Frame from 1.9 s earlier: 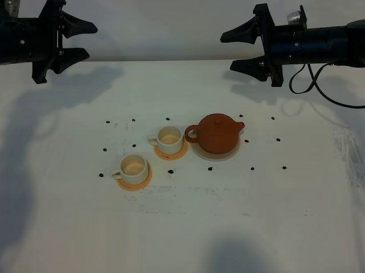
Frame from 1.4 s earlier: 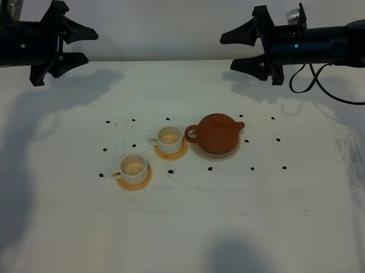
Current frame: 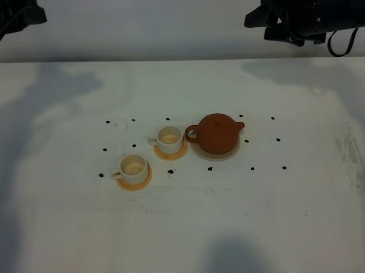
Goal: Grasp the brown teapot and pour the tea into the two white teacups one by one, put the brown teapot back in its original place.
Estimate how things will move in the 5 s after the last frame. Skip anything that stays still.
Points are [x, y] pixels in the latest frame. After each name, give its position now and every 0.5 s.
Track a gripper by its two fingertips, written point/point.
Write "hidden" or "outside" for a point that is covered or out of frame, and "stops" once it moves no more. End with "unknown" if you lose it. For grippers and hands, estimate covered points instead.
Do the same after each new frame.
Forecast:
right gripper: [245, 24]/[264, 38] [268, 29]/[291, 35] [297, 26]/[316, 28] [307, 20]/[320, 22] [267, 20]/[279, 24] [218, 26]/[230, 32] [193, 43]/[205, 48] [178, 69]/[190, 68] [162, 95]/[175, 88] [157, 111]/[171, 100] [158, 115]/[171, 103]

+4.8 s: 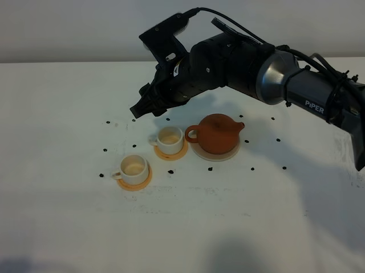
right gripper: [157, 114]/[171, 103] [159, 115]/[172, 104] [160, 115]/[173, 104] [161, 115]/[175, 104] [165, 115]/[178, 105] [170, 118]/[183, 108] [176, 121]/[188, 110] [180, 126]/[191, 115] [182, 136]/[193, 124] [183, 140]/[193, 127] [182, 141]/[192, 129]

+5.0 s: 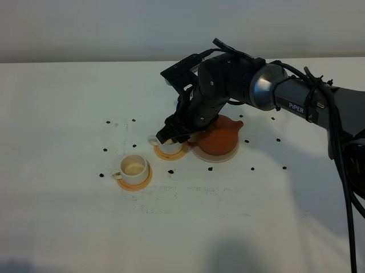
brown teapot: [217, 135] [217, 136] [217, 138] [219, 139] [224, 140] [226, 141] [228, 141] stops
round beige saucer: [214, 143] [214, 145] [216, 147] [217, 148] [221, 150] [223, 150] [225, 150] stops
right gripper: [182, 142]/[192, 129] [181, 145]/[192, 133] [182, 150]/[193, 138] [184, 156]/[195, 143] [189, 164]/[200, 151] [194, 167]/[205, 154] [200, 171]/[210, 157] [204, 173]/[214, 159] [205, 173]/[216, 160] [197, 159]/[215, 147] [207, 140]/[232, 131]

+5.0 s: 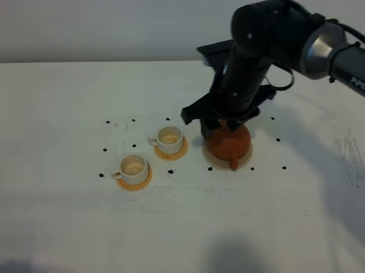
brown teapot: [229, 142] [229, 142] [229, 142] [229, 142] [229, 142] [229, 142] [229, 142] [228, 140] [225, 136] [222, 129] [217, 120]
round beige saucer: [228, 151] [228, 151] [228, 151] [228, 151] [227, 151] [227, 151] [227, 151] [226, 150] [224, 146] stops
right gripper: [208, 138]/[234, 130] [216, 157]/[243, 150] [222, 159]/[247, 152] [223, 163]/[247, 155] [227, 163]/[252, 155] [227, 163]/[251, 155] [228, 164]/[251, 156] [231, 163]/[243, 159] [232, 159]/[238, 157] [230, 153]/[236, 151] [227, 144]/[233, 141]

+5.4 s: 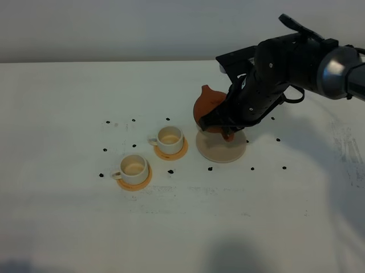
brown teapot: [214, 112] [208, 110] [204, 110] [197, 115] [198, 110] [198, 110] [198, 112] [200, 121] [198, 124] [195, 121] [195, 119]
right gripper: [225, 136]/[231, 134] [224, 134]/[230, 131] [225, 132]/[230, 128] [221, 132]/[225, 128] [223, 125]/[227, 120] [224, 122]/[227, 117] [224, 122]/[227, 117] [227, 129]/[229, 124] [225, 129]/[227, 124] [223, 125]/[224, 120] [223, 122]/[224, 117]

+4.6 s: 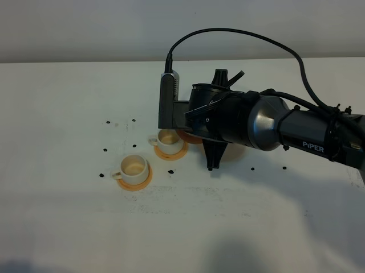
brown teapot: [194, 121] [195, 119] [195, 116] [195, 115] [194, 114] [194, 113] stops
right gripper: [222, 125]/[224, 119] [223, 122]/[224, 117] [223, 116]/[223, 111] [223, 114]/[223, 109] [222, 112]/[222, 107] [222, 110]/[221, 105] [221, 108]/[221, 103] stops

